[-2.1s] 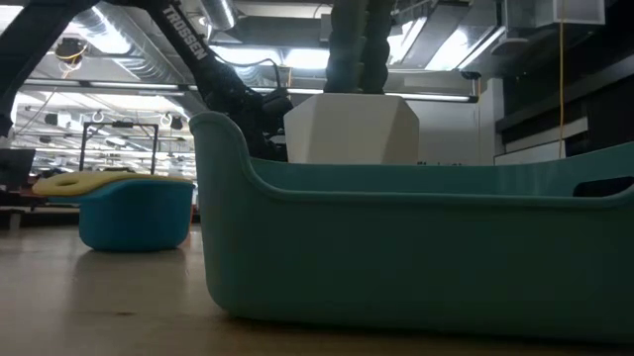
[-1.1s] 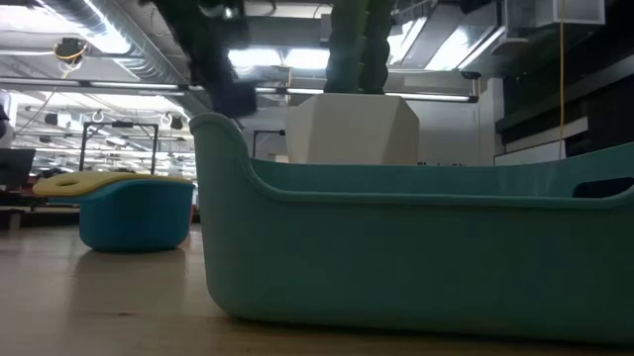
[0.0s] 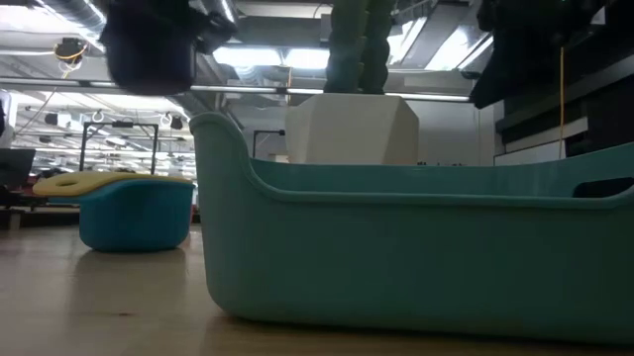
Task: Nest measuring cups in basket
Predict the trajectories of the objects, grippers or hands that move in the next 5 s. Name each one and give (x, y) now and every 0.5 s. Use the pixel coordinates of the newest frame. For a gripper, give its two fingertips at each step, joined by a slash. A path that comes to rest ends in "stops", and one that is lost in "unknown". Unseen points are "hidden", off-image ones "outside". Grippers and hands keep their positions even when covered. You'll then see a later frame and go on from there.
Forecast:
purple measuring cup: (151, 56) (142, 126) (142, 128) (137, 140) (133, 153) (125, 192) stops
left gripper: (180, 61)/(190, 61) (178, 135)/(188, 135) (177, 138)/(187, 138) (176, 151)/(187, 151) (175, 163)/(186, 163) (172, 171)/(188, 174) (183, 147)/(199, 151) (201, 116)/(211, 119) (194, 141)/(205, 142) (185, 183)/(201, 183) (178, 201)/(195, 201)

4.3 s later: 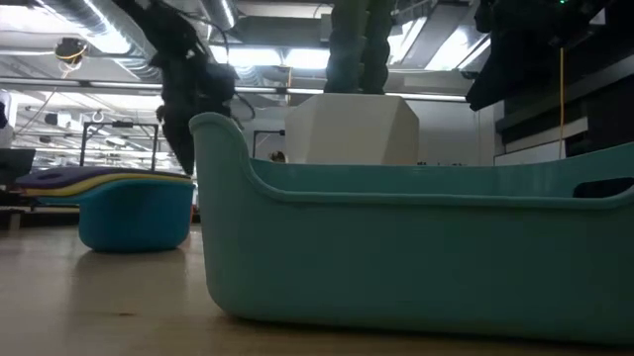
orange measuring cup: (178, 219) (178, 219) hidden hidden hidden (181, 156) (171, 119) (158, 73) (142, 47) (128, 117) (130, 140)
left gripper: (189, 175)/(203, 175) (178, 194)/(197, 194) (177, 212)/(192, 212) (176, 212)/(185, 212) (176, 193)/(183, 193) (177, 162)/(184, 162) (164, 118)/(171, 117) (147, 72)/(155, 68) (131, 48)/(140, 44) (120, 122)/(129, 121) (119, 147)/(130, 146)

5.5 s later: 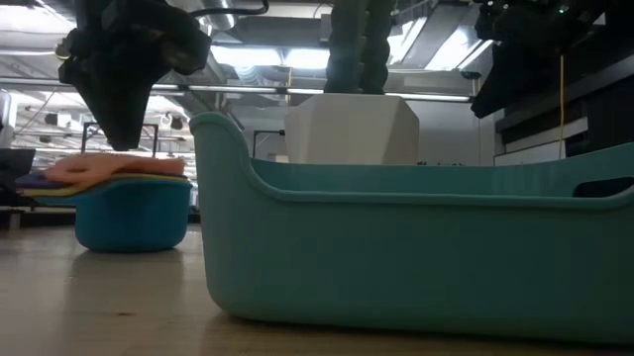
left gripper: (118, 150)/(133, 148) (123, 150)/(138, 147) (142, 147)/(155, 141) (144, 147)/(157, 141) (146, 147)/(158, 141) (149, 147)/(162, 141) stops
right gripper: (471, 109)/(479, 119) (471, 109)/(479, 119) (465, 80)/(477, 92) (484, 100)/(497, 107) (501, 117)/(516, 120) (516, 147)/(534, 148) (514, 172)/(534, 172) (509, 189)/(530, 189) (505, 204)/(525, 204) (503, 212)/(520, 212) (505, 214)/(516, 214)

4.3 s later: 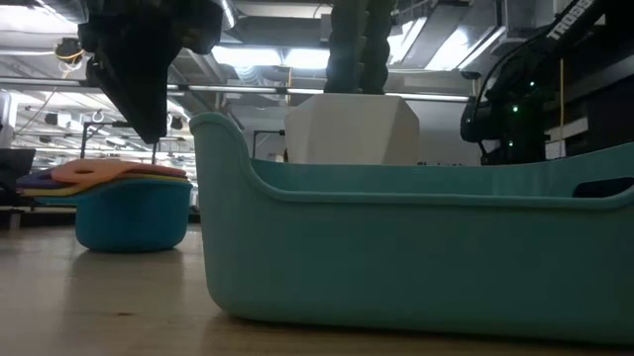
left gripper: (150, 144)/(162, 137) (150, 144)/(162, 137) (150, 144)/(162, 137) (150, 144)/(162, 137) (150, 144)/(162, 137) (174, 132)/(186, 125) (214, 112)/(226, 105) (255, 92)/(266, 85) (291, 97)/(301, 88) (315, 98)/(323, 86) (326, 97)/(334, 84)
right gripper: (502, 211)/(521, 211) (504, 213)/(517, 213) (506, 215)/(514, 215) (511, 208)/(517, 208) (516, 199)/(523, 199) (488, 178)/(494, 179) (438, 149)/(443, 152) (387, 121)/(391, 125) (367, 119)/(371, 123) (362, 118)/(366, 122) (360, 115)/(364, 119)

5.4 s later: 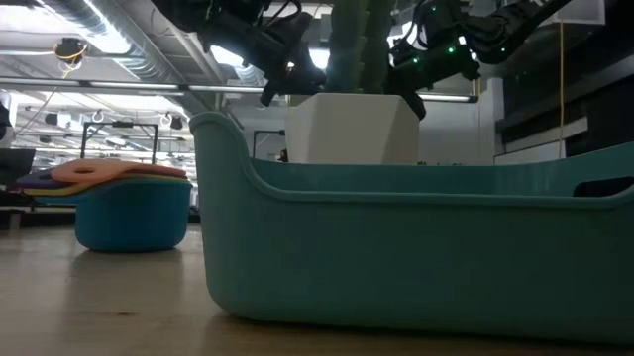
dark blue measuring cup: hidden hidden hidden hidden (298, 88) (251, 56) (212, 47) (164, 72) (140, 93) (134, 112) (121, 146)
left gripper: (327, 97)/(335, 84) (326, 95)/(330, 90) (325, 95)/(328, 90) (317, 95)/(320, 90) (280, 82)/(283, 76) (223, 31)/(228, 27) (170, 1)/(177, 0) (110, 13)/(120, 10) (85, 34)/(97, 28) (80, 58)/(94, 52) (68, 98)/(85, 87)
right gripper: (357, 109)/(361, 113) (357, 109)/(361, 113) (356, 108)/(361, 113) (356, 106)/(365, 116) (373, 110)/(384, 120) (396, 123)/(409, 132) (398, 126)/(411, 135) stops

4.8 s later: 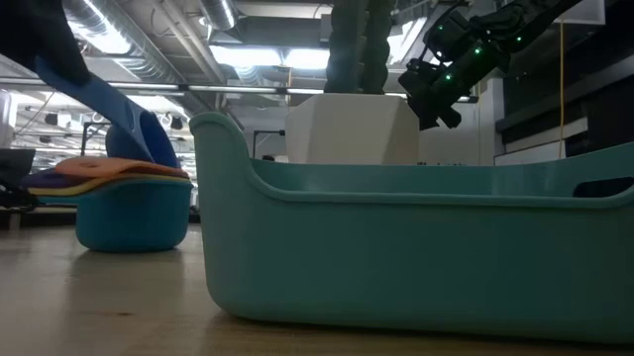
dark blue measuring cup: (126, 129) (115, 173) stops
left gripper: (74, 84)/(88, 79) (58, 118)/(81, 100) (63, 123)/(86, 105) (27, 108)/(53, 90) outside outside outside outside outside outside outside
right gripper: (399, 129)/(412, 137) (399, 129)/(412, 137) (399, 129)/(412, 137) (399, 129)/(412, 138) (404, 141)/(415, 147) (406, 146)/(417, 151) (405, 146)/(416, 151) (405, 146)/(416, 150) (421, 123)/(429, 127) (448, 73)/(454, 79) outside

